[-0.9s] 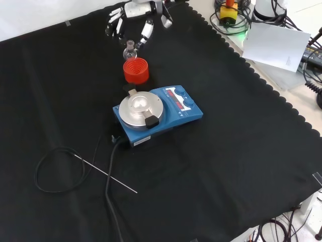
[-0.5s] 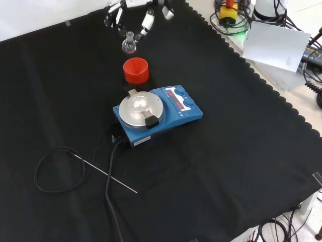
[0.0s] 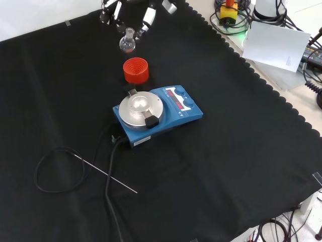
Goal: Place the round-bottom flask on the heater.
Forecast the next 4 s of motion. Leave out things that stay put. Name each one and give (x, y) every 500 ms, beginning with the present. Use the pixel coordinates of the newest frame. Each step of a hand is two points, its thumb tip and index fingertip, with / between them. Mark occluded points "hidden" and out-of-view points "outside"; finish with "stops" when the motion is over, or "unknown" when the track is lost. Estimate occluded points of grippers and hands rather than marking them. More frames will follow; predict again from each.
round-bottom glass flask: (128, 42) (127, 59) (130, 78) (137, 89) (139, 93) (139, 94) stops
five-fingered robot hand: (136, 39)/(123, 32) (136, 55)/(120, 50) (140, 73)/(123, 70) (145, 84)/(129, 81) (147, 88)/(131, 85) (147, 89)/(130, 87) (147, 90)/(129, 89) stops

